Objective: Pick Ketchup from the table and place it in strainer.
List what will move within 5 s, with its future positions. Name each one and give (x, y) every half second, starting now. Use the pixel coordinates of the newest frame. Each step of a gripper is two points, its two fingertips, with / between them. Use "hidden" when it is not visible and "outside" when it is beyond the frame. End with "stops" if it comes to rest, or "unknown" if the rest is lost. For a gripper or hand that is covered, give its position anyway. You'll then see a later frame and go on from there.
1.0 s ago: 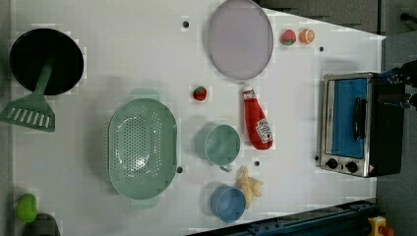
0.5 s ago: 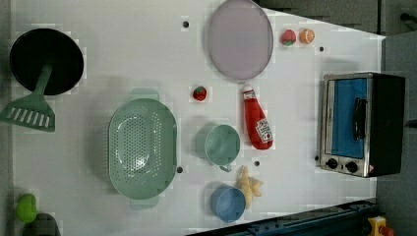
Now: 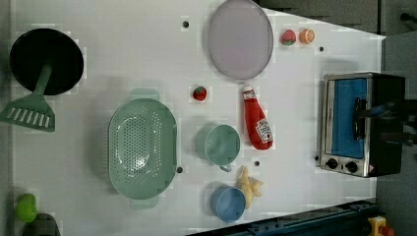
red plush ketchup bottle: (257, 120) (257, 120) (257, 120) (257, 120) (256, 119) (256, 118) (264, 121) (296, 109) (225, 136) (164, 163) (146, 163)
black robot gripper: (360, 114)/(381, 137) (304, 129)/(323, 132) (288, 131)/(303, 132) (262, 134)/(277, 133) (255, 133)/(269, 133) (253, 132)/(266, 132) (262, 136)/(273, 135) (289, 128)/(304, 131) (217, 160)/(235, 161) (156, 186)/(172, 186) (138, 178)/(154, 178)

